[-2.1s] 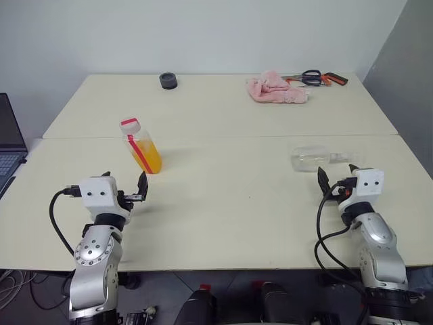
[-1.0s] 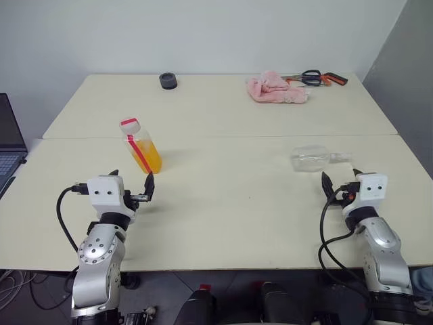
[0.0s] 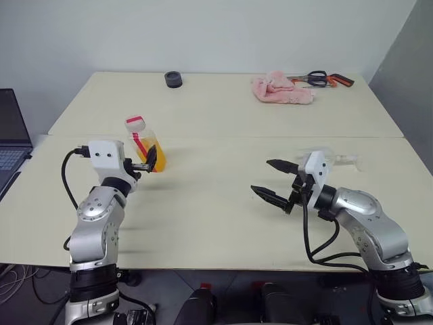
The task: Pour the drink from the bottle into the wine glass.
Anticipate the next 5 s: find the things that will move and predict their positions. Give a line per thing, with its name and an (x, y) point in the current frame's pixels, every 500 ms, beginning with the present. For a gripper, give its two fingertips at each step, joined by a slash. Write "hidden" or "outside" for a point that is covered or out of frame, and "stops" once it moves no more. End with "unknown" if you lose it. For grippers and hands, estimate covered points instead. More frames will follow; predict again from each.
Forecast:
clear bottle of orange drink: (148, 148) (148, 148) (148, 147) (149, 147) (155, 148) (174, 153) (204, 161) (240, 168) (248, 176) stops
white bottle cap with red stripe: (135, 124) (135, 124) (136, 124) (137, 123) (144, 125) (166, 130) (201, 137) (240, 143) (250, 150) stops
left gripper: (120, 144)/(154, 144) (124, 136)/(158, 136) (129, 135)/(158, 135) (133, 134)/(158, 134) (140, 135)/(162, 136) (161, 139)/(183, 142) (198, 146)/(215, 154) (242, 151)/(252, 165) (249, 159)/(256, 176) stops
right gripper: (250, 186)/(266, 161) (249, 186)/(264, 161) (246, 184)/(262, 159) (244, 183)/(259, 158) (243, 182)/(259, 156) (246, 180)/(262, 154) (249, 176)/(266, 149) (250, 167)/(268, 139) (235, 162)/(256, 137) (230, 158)/(249, 136) (233, 159)/(246, 138)

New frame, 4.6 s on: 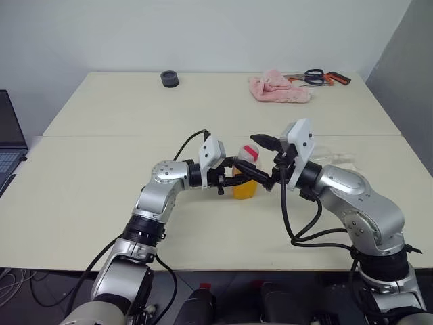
clear bottle of orange drink: (246, 175) (247, 175) (247, 175) (249, 175) (251, 171) (254, 169) (253, 169) (250, 171) (249, 172) (250, 171) (250, 168)
white bottle cap with red stripe: (249, 153) (249, 154) (248, 154) (251, 155) (252, 149) (255, 147) (254, 146) (251, 148) (250, 149) (251, 148) (251, 145)
left gripper: (248, 160)/(256, 177) (249, 160)/(257, 176) (250, 160)/(259, 176) (252, 160)/(260, 176) (253, 155)/(262, 171) (256, 154)/(266, 169) (255, 154)/(264, 170) (253, 156)/(262, 172) (252, 157)/(260, 173) (252, 155)/(261, 170) (253, 153)/(262, 167)
right gripper: (231, 159)/(250, 137) (233, 159)/(245, 139) (234, 160)/(241, 141) (243, 166)/(247, 142) (242, 159)/(258, 130) (229, 151)/(255, 128) (231, 149)/(253, 131) (233, 153)/(246, 136) (239, 156)/(249, 135) (242, 155)/(261, 130) (235, 154)/(259, 134)

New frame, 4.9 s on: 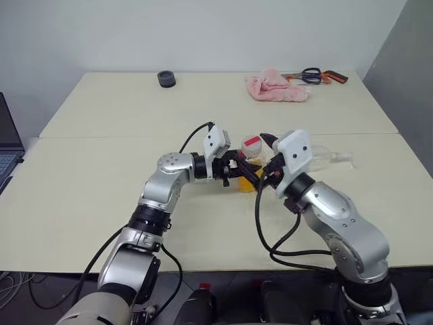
right gripper: (235, 155)/(260, 134) (235, 152)/(254, 134) (234, 149)/(248, 134) (234, 151)/(243, 134) (235, 156)/(246, 132) (238, 156)/(260, 126) (234, 148)/(259, 119) (237, 149)/(262, 121) (244, 151)/(270, 126) (243, 155)/(269, 132) (245, 161)/(269, 138)

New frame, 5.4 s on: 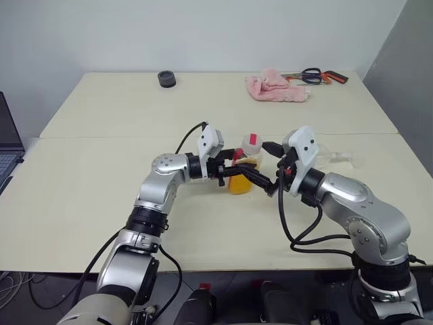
right gripper: (237, 165)/(261, 144) (234, 163)/(259, 142) (231, 162)/(257, 140) (230, 160)/(256, 137) (232, 154)/(257, 131) (243, 151)/(267, 130) (232, 149)/(257, 125) (239, 141)/(265, 119) (242, 143)/(269, 123) (246, 146)/(272, 126) (244, 149)/(268, 128)

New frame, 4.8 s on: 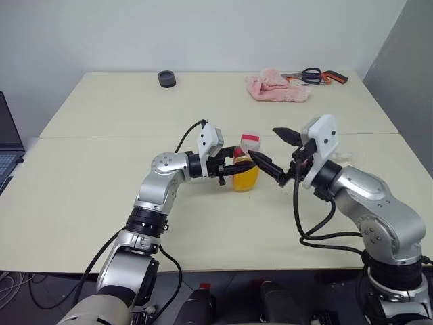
white bottle cap with red stripe: (250, 142) (251, 142) (251, 142) (251, 142) (251, 142) (251, 142) (251, 142) (251, 142) (251, 141) (252, 139) (281, 158)
right gripper: (248, 150)/(272, 129) (238, 147)/(262, 125) (236, 144)/(261, 122) (240, 144)/(265, 122) (244, 146)/(270, 125) (243, 151)/(268, 130) (237, 149)/(261, 129) (235, 145)/(256, 127) (237, 141)/(254, 128) (240, 137)/(253, 127) (269, 156)/(283, 147)

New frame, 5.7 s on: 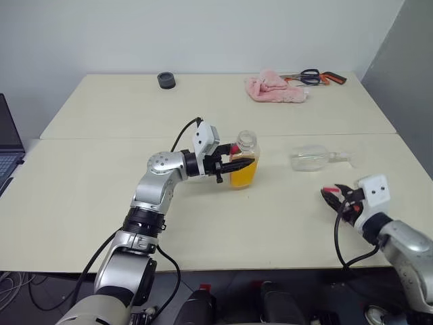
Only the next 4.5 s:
clear bottle of orange drink: (244, 162) (213, 149) (174, 133) (148, 136) (146, 137) (145, 137) (144, 137) (151, 137) (145, 139) (145, 139)
white bottle cap with red stripe: (332, 193) hidden hidden hidden hidden hidden hidden (340, 202) (333, 202) (333, 202)
left gripper: (246, 145)/(255, 160) (209, 133)/(222, 143) (162, 119)/(181, 123) (133, 123)/(154, 124) (128, 127)/(158, 128) (125, 135)/(158, 138) (122, 148)/(151, 154) (181, 165)/(200, 184) (223, 164)/(234, 193) (224, 165)/(235, 193)
right gripper: (321, 190)/(335, 184) (287, 188)/(302, 175) (244, 177)/(260, 154) (206, 183)/(220, 157) (202, 180)/(218, 154) (212, 180)/(228, 154) (229, 181)/(246, 155) (295, 183)/(315, 155) (329, 164)/(336, 143) (330, 160)/(339, 139)

